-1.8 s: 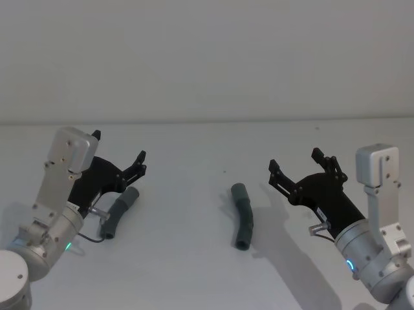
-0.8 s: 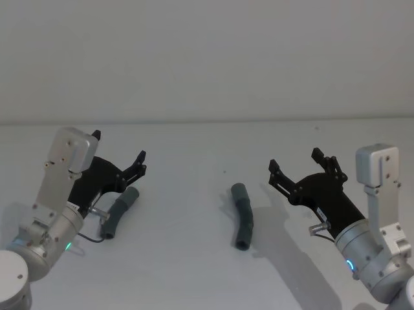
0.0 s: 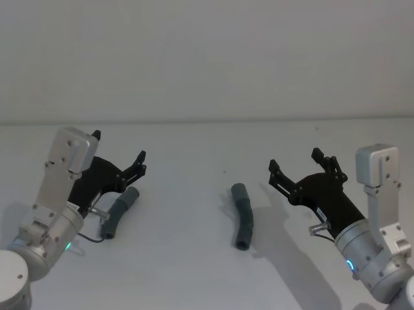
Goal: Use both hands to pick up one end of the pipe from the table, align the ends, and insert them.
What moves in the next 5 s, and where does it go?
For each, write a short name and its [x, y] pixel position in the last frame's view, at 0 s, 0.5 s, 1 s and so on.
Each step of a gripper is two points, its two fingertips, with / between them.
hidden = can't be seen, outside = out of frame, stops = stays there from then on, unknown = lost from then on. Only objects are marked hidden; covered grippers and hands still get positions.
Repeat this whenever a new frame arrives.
robot's left gripper: [100, 132]/[143, 153] [100, 132]/[143, 153] [100, 132]/[143, 153] [100, 132]/[143, 153] [97, 134]/[140, 154] [95, 142]/[139, 158] [99, 147]/[141, 165] [104, 154]/[144, 171] [97, 166]/[136, 179] [95, 176]/[134, 188] [97, 184]/[135, 196]

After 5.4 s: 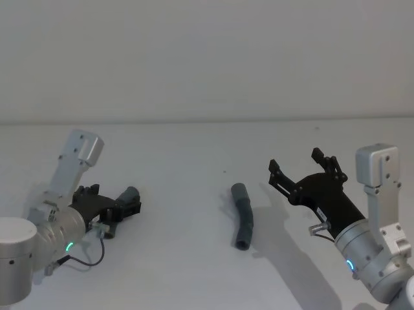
gray corrugated pipe with white connector: [120, 209] [120, 209] [120, 209] [120, 209] [120, 209] [118, 208] [116, 207] [118, 204] [127, 193] [140, 183] [153, 177]
robot's left gripper: [98, 186]/[136, 199] [101, 190]/[139, 203] [102, 192]/[139, 205] [101, 192]/[139, 205] [103, 192]/[138, 204] [111, 195]/[129, 201] [113, 196]/[126, 200] [115, 194]/[127, 199] [126, 182]/[138, 187] [142, 171]/[153, 178] [159, 165]/[167, 174]

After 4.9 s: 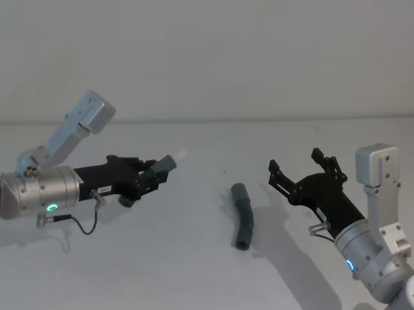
gray corrugated pipe with white connector: [150, 177] [163, 175] [167, 178] [170, 181] stops
robot's left gripper: [157, 165]/[165, 174] [171, 165]/[176, 177] [179, 170]/[181, 184] [181, 172]/[182, 186] stops
robot's right gripper: [272, 162]/[314, 150] [265, 169]/[306, 157] [250, 179]/[289, 166] [240, 181]/[278, 167] [232, 186]/[269, 173] [228, 190]/[265, 177] [226, 199]/[263, 186] [224, 205]/[260, 191] [221, 204]/[255, 191] [229, 200]/[246, 193] [235, 198]/[241, 196]

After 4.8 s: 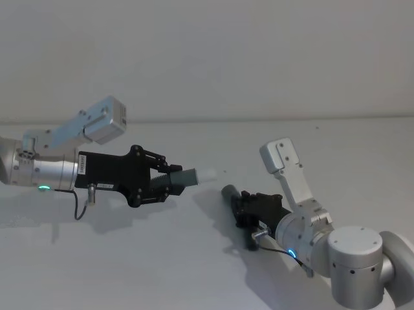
gray corrugated pipe: [243, 216] [245, 214] [244, 214] [244, 214] [244, 214] [244, 214] [242, 215] [242, 216] [243, 208] [262, 184] [285, 177]
robot's right gripper: [234, 198]/[242, 195] [229, 200]/[244, 194] [221, 204]/[253, 190] [218, 206]/[254, 191] [217, 209]/[253, 194] [219, 210]/[251, 196] [227, 206]/[243, 200] [232, 205]/[240, 202] [233, 197]/[241, 193] [246, 175]/[253, 169] [268, 167]/[273, 158]

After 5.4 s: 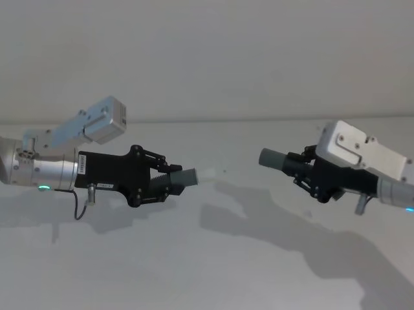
gray corrugated pipe: [303, 170] [307, 172] [300, 176] [283, 174] [273, 170] [263, 165] [257, 163] [252, 162] [249, 164] [247, 165] [246, 165]
robot's right gripper: [286, 168]/[289, 158] [293, 175]/[293, 164] [287, 184]/[284, 172] [270, 182]/[267, 170] [258, 174]/[255, 163] [251, 173]/[248, 162] [245, 171]/[241, 160] [239, 171]/[236, 160] [233, 172]/[230, 161] stops

